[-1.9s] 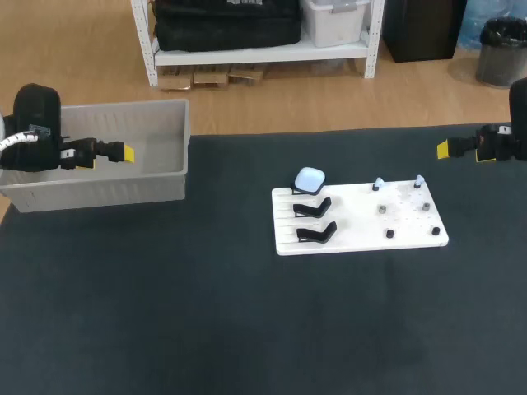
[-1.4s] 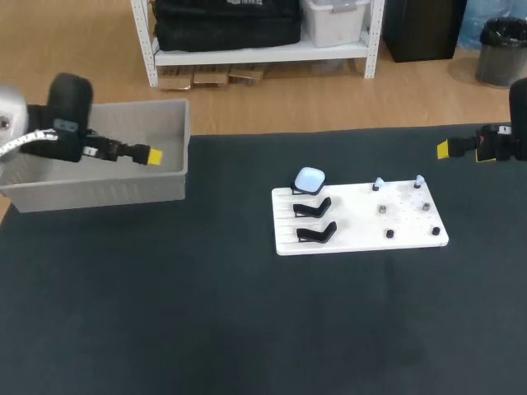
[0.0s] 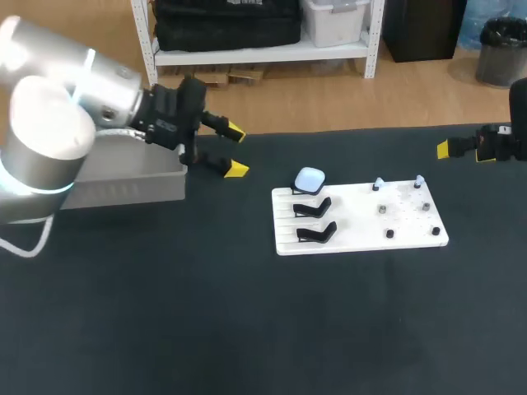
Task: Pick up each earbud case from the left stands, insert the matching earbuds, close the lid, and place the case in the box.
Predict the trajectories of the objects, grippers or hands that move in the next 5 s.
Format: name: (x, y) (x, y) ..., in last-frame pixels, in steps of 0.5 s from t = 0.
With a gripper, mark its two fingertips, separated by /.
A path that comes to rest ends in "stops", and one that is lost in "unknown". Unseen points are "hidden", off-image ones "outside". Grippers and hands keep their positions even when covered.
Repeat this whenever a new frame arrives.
light blue earbud case: (310, 179) (310, 179) (310, 179) (310, 179) (310, 179) (310, 179) (310, 179) (308, 167) (308, 149) stops
robot's left gripper: (242, 138)/(244, 170) (261, 151)/(263, 181) (278, 160)/(279, 180) (289, 168)/(289, 186) (296, 170)/(296, 187) (303, 174)/(303, 189) (307, 175)/(308, 188) (307, 172)/(307, 179) (309, 142)/(308, 150) (307, 145)/(306, 154) (307, 146)/(306, 155)

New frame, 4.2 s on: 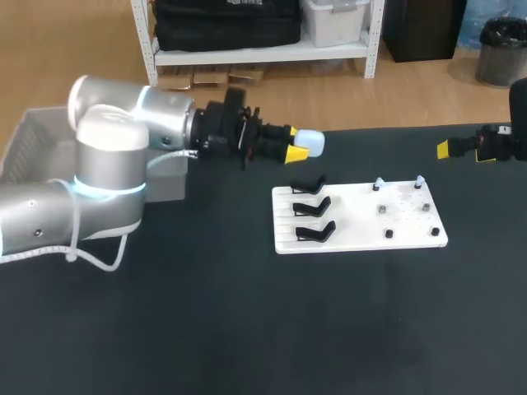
light blue earbud case: (309, 143) (309, 145) (310, 146) (324, 157) (327, 161) stops
robot's left gripper: (309, 143)/(308, 152) (307, 145)/(306, 155) (309, 146)/(309, 155) (323, 157)/(323, 166) (327, 161)/(327, 170) (326, 166)/(325, 175) stops
robot's right gripper: (441, 156)/(477, 159) (441, 156)/(477, 159) (441, 156)/(477, 159) (427, 158)/(463, 160) (393, 174)/(425, 169) (366, 179)/(399, 172) (350, 184)/(385, 177) (334, 179)/(371, 174) (329, 179)/(366, 174) (328, 175)/(366, 173) (330, 159)/(369, 158)

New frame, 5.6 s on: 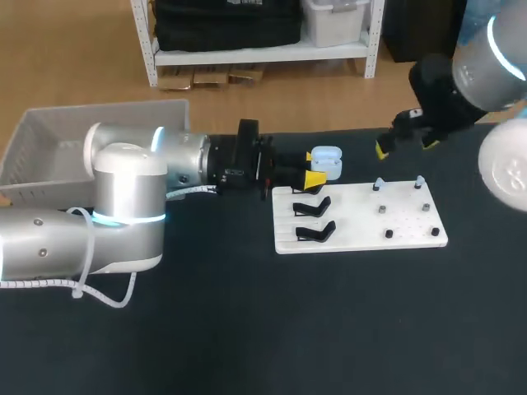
light blue earbud: (419, 181) (419, 181) (419, 181) (419, 181) (419, 181) (419, 181) hidden hidden hidden hidden (347, 155)
robot's right gripper: (383, 156)/(424, 147) (401, 182)/(437, 166) (413, 188)/(432, 179) (411, 185)/(427, 177) (413, 188)/(428, 181) (416, 189)/(427, 183) (418, 188)/(425, 185) (420, 178)/(428, 175) (394, 171)/(403, 168) (349, 168)/(358, 164) (346, 167)/(355, 163)

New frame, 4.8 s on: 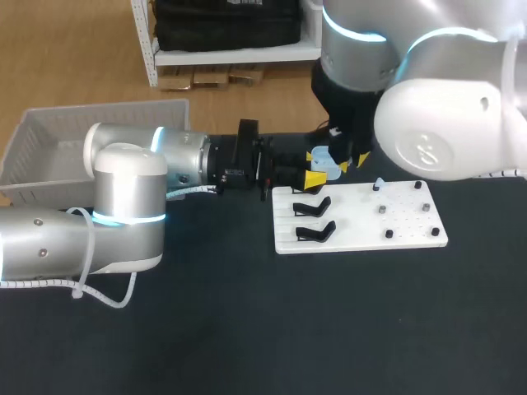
light blue earbud: (350, 162) (343, 145) (342, 146) (346, 145) (336, 149) (331, 146) (331, 149) (332, 152) (332, 155) stops
robot's right gripper: (347, 168)/(356, 164) (342, 152)/(352, 149) (339, 152)/(349, 154) (343, 150)/(352, 152) (334, 154)/(343, 157) (330, 152)/(338, 155) (329, 154)/(337, 157) (330, 158)/(339, 162) (331, 159)/(340, 163) (330, 164)/(339, 168) (334, 133)/(356, 144)

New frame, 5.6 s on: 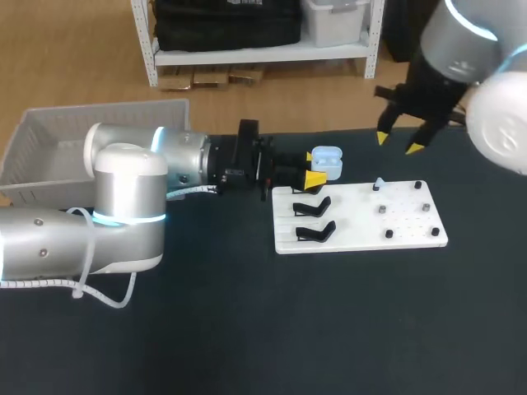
light blue earbud: (379, 183) (379, 183) (379, 183) (379, 183) (379, 183) (379, 183) (381, 177) (385, 168) (389, 158) (385, 133) (364, 130)
robot's right gripper: (385, 144)/(407, 152) (382, 164)/(405, 171) (376, 178)/(399, 184) (372, 184)/(393, 189) (371, 184)/(390, 188) (375, 185)/(387, 188) (377, 186)/(386, 188) (379, 186)/(386, 187) (385, 167)/(393, 169) (388, 130)/(396, 133) (354, 137)/(363, 138)

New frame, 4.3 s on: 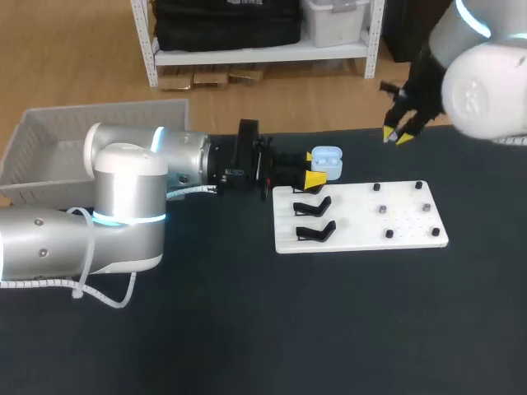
light blue earbud: (391, 137) (376, 126) (346, 137) (332, 140) (324, 144) (324, 146) (324, 148) (323, 150) (323, 152) stops
robot's right gripper: (389, 138)/(397, 141) (372, 128)/(381, 130) (343, 140)/(352, 140) (335, 143)/(344, 142) (319, 149)/(327, 146) (320, 151)/(328, 149) (317, 156)/(325, 152) stops

